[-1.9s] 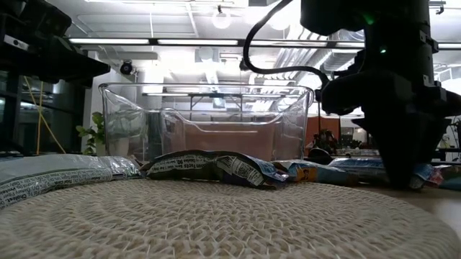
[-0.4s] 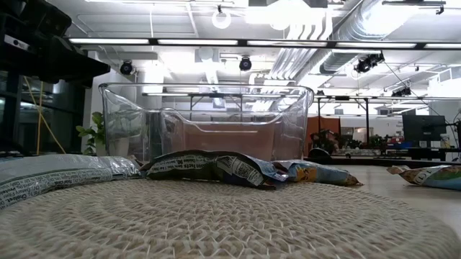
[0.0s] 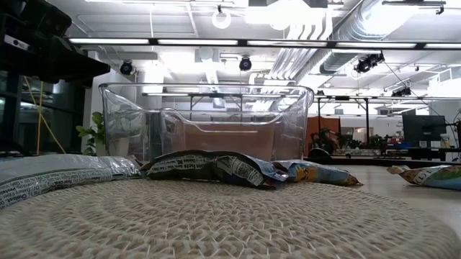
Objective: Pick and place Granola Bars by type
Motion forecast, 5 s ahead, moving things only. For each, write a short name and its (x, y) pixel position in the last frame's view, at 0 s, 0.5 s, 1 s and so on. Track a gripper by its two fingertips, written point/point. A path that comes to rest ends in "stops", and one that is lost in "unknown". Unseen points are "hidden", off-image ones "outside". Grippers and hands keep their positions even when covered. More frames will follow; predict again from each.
blue and white granola bar: hidden hidden hidden (208, 50) (227, 89) (239, 109) (239, 114) (237, 117) hidden hidden hidden
robot's right gripper: outside outside outside (203, 57)/(206, 60) (225, 105)/(227, 106) (245, 117)/(245, 118) (249, 124)/(248, 123) (246, 124)/(245, 124) (243, 122)/(242, 119) (222, 72)/(226, 73) (242, 1)/(247, 14)

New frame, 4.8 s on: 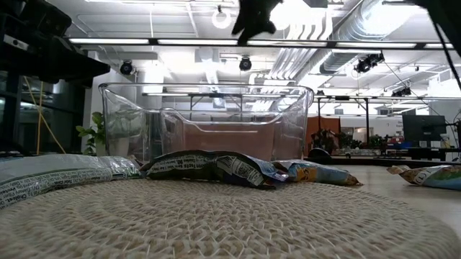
teal and brown granola bar: (441, 177) (441, 177) (441, 177) (441, 177) (441, 177) (441, 177) (441, 177) (441, 177) (441, 177) (442, 176) (432, 159)
robot's right gripper: (232, 35)/(238, 42) outside outside (439, 13)/(448, 28) outside outside outside outside outside outside outside

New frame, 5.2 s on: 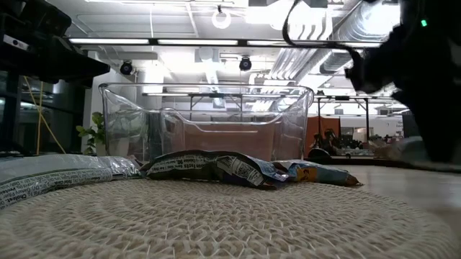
teal and brown granola bar: (426, 151) (375, 43) hidden hidden hidden (224, 34) (229, 75) (241, 89) (245, 119) (250, 144) (247, 157)
robot's right gripper: (442, 165)/(446, 164) (360, 51)/(363, 54) outside outside outside (214, 36)/(215, 38) (227, 88)/(228, 90) (240, 86)/(240, 87) (245, 130)/(244, 131) (254, 144)/(254, 145) (253, 143)/(253, 146)

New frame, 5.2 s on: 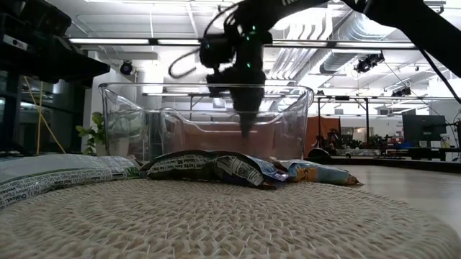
robot's right gripper: (244, 134)/(244, 137) (212, 66)/(219, 70) (251, 51)/(262, 58) (341, 57)/(353, 66) (391, 88)/(381, 97) (409, 141)/(382, 140) (371, 143)/(347, 140) (365, 163)/(330, 155) (347, 176)/(313, 165) (341, 179)/(309, 167) (332, 187)/(303, 176)

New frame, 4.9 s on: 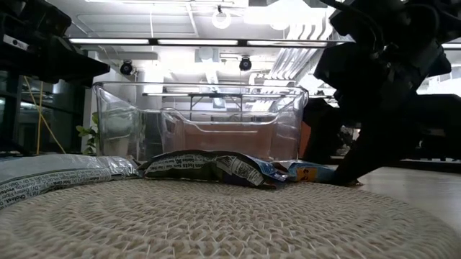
blue and orange granola bar: (316, 173) (322, 173) (328, 173) hidden hidden hidden hidden hidden (225, 78) (243, 108) (254, 125)
robot's right gripper: (331, 187)/(303, 175) (346, 194)/(320, 188) (347, 191)/(334, 190) (435, 124)/(413, 141) outside outside outside outside (219, 66)/(221, 71) (251, 115)/(253, 118) (260, 125)/(262, 127)

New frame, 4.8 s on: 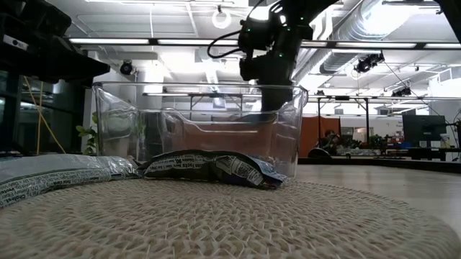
blue and orange granola bar: (257, 119) (249, 135) (244, 149) (242, 157) stops
robot's right gripper: (261, 122)/(263, 124) (258, 138)/(260, 140) (251, 137)/(254, 140) (234, 110)/(238, 116) (225, 16)/(227, 30) outside outside outside outside outside outside

